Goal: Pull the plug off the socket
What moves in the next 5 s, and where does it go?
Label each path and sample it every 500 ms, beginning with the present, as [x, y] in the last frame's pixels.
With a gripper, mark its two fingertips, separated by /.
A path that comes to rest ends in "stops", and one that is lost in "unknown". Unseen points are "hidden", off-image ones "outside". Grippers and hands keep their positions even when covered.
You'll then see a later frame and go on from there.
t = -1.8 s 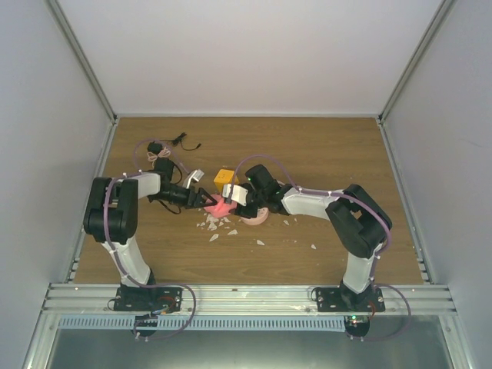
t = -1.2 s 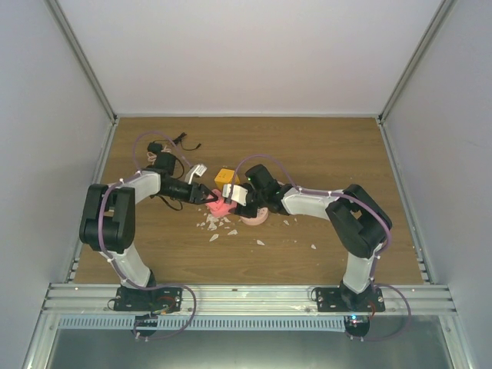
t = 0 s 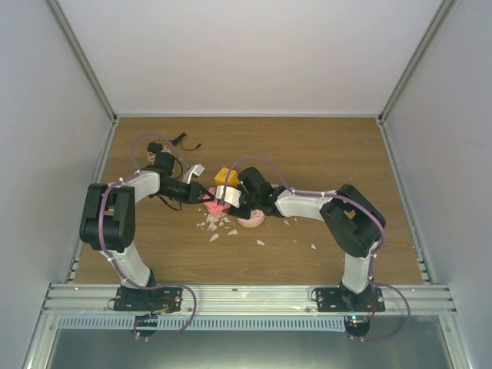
pink square plug: [213, 198] [211, 198] [209, 197] [207, 194] [202, 190] [204, 192] [217, 203] [224, 209] [225, 208] stops
robot's left gripper: [211, 198]/[213, 198] [209, 198]/[211, 198] [208, 198]/[209, 197] [208, 195]/[208, 193] [199, 191]/[199, 190] [198, 187]/[199, 188] [221, 206]/[221, 209] [224, 209]/[225, 212] [224, 205]/[225, 212] [224, 206]/[225, 210] [223, 211]/[223, 214]
robot's right gripper: [225, 211]/[227, 198] [223, 210]/[224, 199] [221, 209]/[222, 201] [221, 208]/[222, 201] [223, 212]/[224, 202] [228, 216]/[229, 195] [233, 208]/[231, 188] [229, 211]/[228, 205] [231, 206]/[230, 203] [233, 204]/[232, 200] [246, 192]/[246, 176]

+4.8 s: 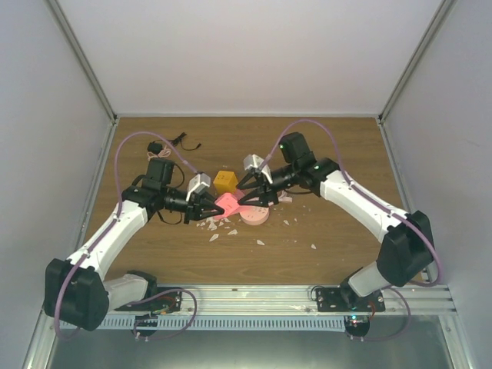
pink square plug: [228, 204] [226, 208] [225, 204] [222, 197] [223, 198] [225, 200] [226, 202] [227, 205] [225, 204] [223, 202] [220, 195]
robot's right gripper: [239, 202]/[238, 188] [241, 194]/[242, 176] [231, 212]/[227, 193] [232, 215]/[228, 199] [230, 213]/[228, 201] [229, 211]/[228, 203] [230, 212]/[229, 203] [229, 210]/[227, 192] [232, 207]/[229, 185] [227, 203]/[227, 185] [223, 194]/[225, 174]

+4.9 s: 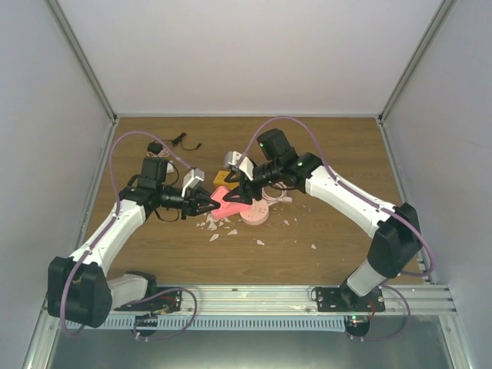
pink square plug: [221, 198] [206, 187] [173, 174] hidden hidden hidden [140, 190] [140, 190] hidden hidden hidden
robot's left gripper: [220, 203]/[220, 206] [205, 188]/[207, 191] [160, 177]/[163, 179] [140, 183]/[143, 186] [132, 188]/[136, 191] [134, 182]/[152, 197] [145, 163]/[165, 180] [167, 152]/[186, 167] [204, 169]/[222, 180] [218, 181]/[234, 188] [222, 184]/[234, 189]
robot's right gripper: [224, 198]/[226, 180] [225, 176]/[232, 146] [238, 169]/[251, 140] [243, 183]/[254, 155] [246, 182]/[258, 156] [247, 184]/[258, 158] [249, 189]/[259, 164] [250, 198]/[259, 175] [250, 208]/[257, 185] [247, 205]/[254, 184] [243, 201]/[251, 181]

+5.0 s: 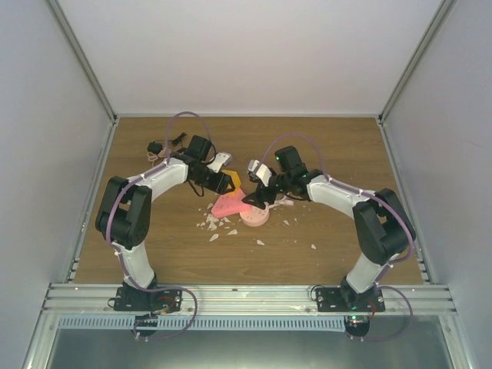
yellow cube plug: [228, 182] [231, 184] [233, 187] stops
round pale pink socket: [254, 212] [253, 218] [252, 223] [251, 225] stops
coiled pale pink power cord: [274, 194] [276, 202] [278, 210] [278, 213] stops
robot's left gripper: [222, 184]/[234, 189] [224, 186]/[234, 194] [228, 188]/[237, 198] stops
robot's right gripper: [243, 200]/[251, 181] [250, 192]/[258, 179] [247, 199]/[252, 195] [244, 201]/[248, 200] [244, 203]/[246, 203] [243, 203]/[245, 204] [240, 203]/[244, 205] [239, 206]/[241, 208] stops

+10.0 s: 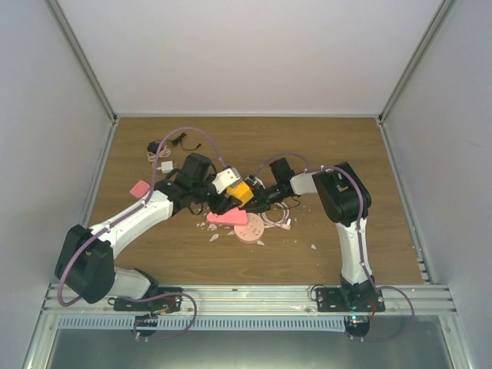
yellow cube plug: [239, 193] [224, 181] [201, 162] [197, 159] [198, 161] [198, 161] [196, 161] [189, 161] stops
robot's left gripper: [232, 189]/[241, 203] [215, 178]/[224, 189] [189, 159]/[199, 163] [192, 163]/[200, 163] [193, 165]/[201, 164] [188, 164]/[202, 163] [179, 159]/[196, 160] [175, 157]/[193, 158] [161, 142]/[183, 151] [180, 148]/[200, 170] [225, 209]/[230, 237]
robot's right gripper: [240, 208]/[241, 211] [240, 208]/[241, 211] [240, 208]/[241, 211] [240, 208]/[241, 210] [240, 208]/[241, 210] [239, 206]/[241, 209] [237, 202]/[242, 206] [238, 195]/[246, 196] [245, 185]/[253, 174] [262, 206]/[269, 184] [267, 213]/[274, 189]

